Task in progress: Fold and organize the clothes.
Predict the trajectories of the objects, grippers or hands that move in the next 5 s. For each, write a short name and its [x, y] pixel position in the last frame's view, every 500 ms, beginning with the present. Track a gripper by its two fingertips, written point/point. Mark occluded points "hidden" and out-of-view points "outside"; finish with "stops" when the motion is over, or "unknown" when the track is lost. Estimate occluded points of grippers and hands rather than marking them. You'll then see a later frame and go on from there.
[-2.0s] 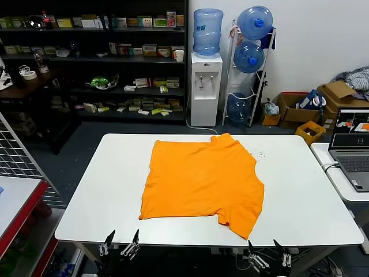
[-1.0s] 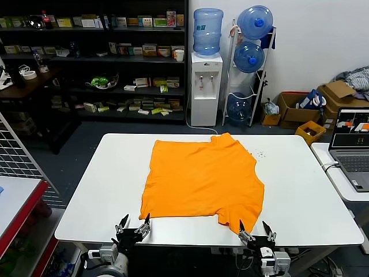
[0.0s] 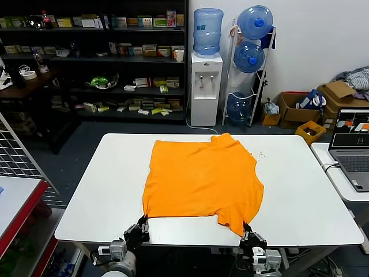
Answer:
orange T-shirt: [203, 181] [205, 186] [205, 188] [206, 186] [205, 183] [205, 181] [205, 181] [204, 181] [203, 182] [202, 185] [201, 196]
left gripper: [145, 215]/[147, 215] [143, 220]/[145, 220] [140, 214]/[142, 214] [139, 206]/[144, 206] [139, 195]/[147, 195] [138, 190]/[152, 190] [133, 201]/[153, 200] [134, 204]/[152, 203] [138, 203]/[147, 203] [141, 205]/[143, 205] [136, 215]/[138, 215]
right gripper: [243, 222]/[246, 222] [251, 223]/[253, 224] [256, 218]/[258, 219] [254, 207]/[259, 207] [247, 191]/[256, 191] [241, 181]/[257, 181] [246, 197]/[267, 199] [249, 202]/[268, 204] [257, 204]/[266, 205] [264, 209]/[266, 209] [270, 224]/[272, 224]

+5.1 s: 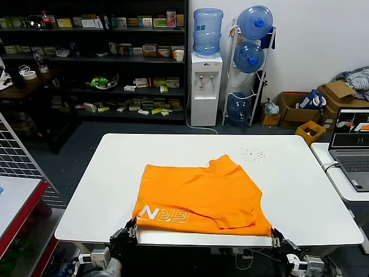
orange T-shirt: [201, 199] [200, 200] [200, 200] [200, 200] [200, 200] [200, 200] [199, 200] [198, 201] [197, 204] [198, 208] [199, 209]
left gripper: [135, 218]/[137, 218] [123, 205]/[137, 204] [130, 175]/[149, 174] [137, 167]/[153, 166] [139, 167]/[154, 166] [144, 168]/[150, 168] [145, 168]/[147, 169] [144, 169]/[146, 169] [143, 174]/[145, 174] [141, 184]/[145, 184] [135, 194]/[146, 195]
right gripper: [271, 228]/[273, 228] [262, 204]/[280, 205] [237, 162]/[256, 164] [227, 158]/[243, 158] [224, 160]/[235, 158] [226, 164]/[230, 162] [231, 167]/[233, 166] [238, 170]/[240, 170] [244, 178]/[246, 178] [247, 191]/[252, 191] [247, 197]/[262, 197]

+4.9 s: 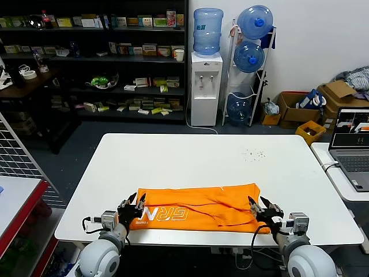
orange T-shirt: [199, 209] [199, 209] [197, 208] [190, 208] [175, 206] [134, 201] [129, 200] [141, 201] [145, 202] stops
left gripper: [137, 192]/[145, 193] [130, 200]/[149, 201] [134, 200]/[143, 200] [129, 197]/[134, 197] [116, 192]/[118, 192] [77, 183]/[79, 183] [94, 182]/[96, 182] [137, 183]/[139, 183] [153, 182]/[159, 181] [138, 185]/[152, 182] [112, 192]/[131, 190]
right gripper: [248, 196]/[260, 196] [246, 199]/[269, 200] [247, 200]/[269, 201] [245, 198]/[268, 199] [243, 195]/[265, 196] [240, 193]/[261, 194] [242, 195]/[263, 196] [243, 197]/[265, 199] [241, 197]/[263, 199] stops

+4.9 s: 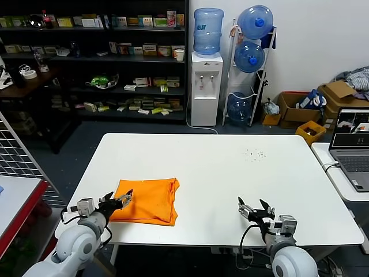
orange T-shirt: [145, 202] [145, 202] [145, 202] [145, 202] [142, 198] [115, 192] [90, 188] [92, 190] [149, 191] [178, 192] [186, 194]
left gripper: [113, 192]/[133, 189] [107, 196]/[126, 194] [114, 196]/[126, 195] [121, 196]/[122, 196] [118, 185]/[120, 185] [93, 177]/[95, 177] [70, 170]/[72, 171] [92, 175]/[93, 175] [170, 179]/[171, 180] [204, 179]/[205, 180] [192, 177]/[199, 177]
right gripper: [238, 197]/[259, 199] [239, 198]/[261, 200] [239, 199]/[260, 201] [239, 199]/[260, 201] [239, 199]/[260, 201] [237, 197]/[259, 199] [238, 196]/[259, 199] [240, 199]/[262, 201] [240, 202]/[261, 205] [243, 201]/[265, 204] [245, 198]/[267, 200]

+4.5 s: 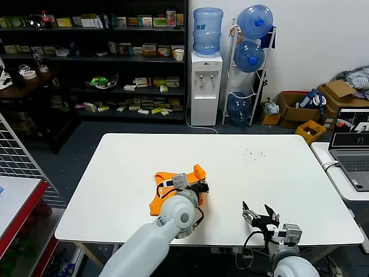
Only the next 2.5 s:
orange T-shirt: [178, 192] [186, 194] [195, 195] [200, 196] stops
left gripper: [204, 179]/[205, 180] [192, 177]/[199, 177] [180, 175]/[194, 173] [158, 180]/[177, 179] [129, 193]/[150, 195] [122, 199]/[145, 201]
right gripper: [243, 201]/[265, 204] [245, 198]/[267, 200] [247, 195]/[269, 195] [250, 195]/[273, 194] [255, 199]/[278, 196] [257, 201]/[281, 199]

